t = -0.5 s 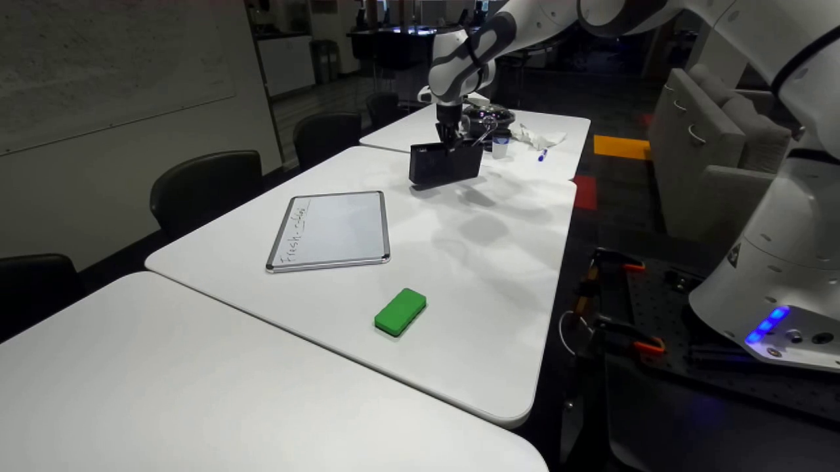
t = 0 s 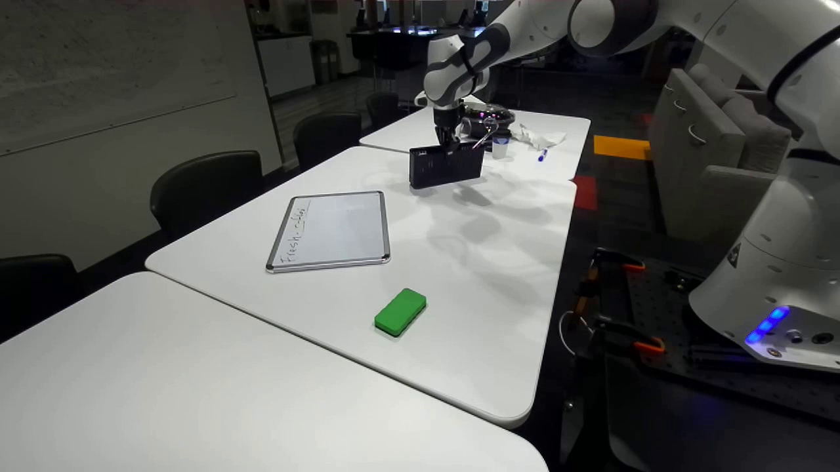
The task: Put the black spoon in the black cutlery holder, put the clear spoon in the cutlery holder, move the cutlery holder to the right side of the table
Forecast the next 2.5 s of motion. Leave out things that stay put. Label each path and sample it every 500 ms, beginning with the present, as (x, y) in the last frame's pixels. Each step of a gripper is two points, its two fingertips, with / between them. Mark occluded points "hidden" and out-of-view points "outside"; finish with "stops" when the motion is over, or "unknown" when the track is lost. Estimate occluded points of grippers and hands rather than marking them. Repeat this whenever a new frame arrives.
gripper: (448, 158)/(448, 159) (447, 159)/(448, 160) (441, 150)/(448, 159) (433, 132)/(444, 146) (431, 111)/(448, 123) (449, 105)/(474, 113)

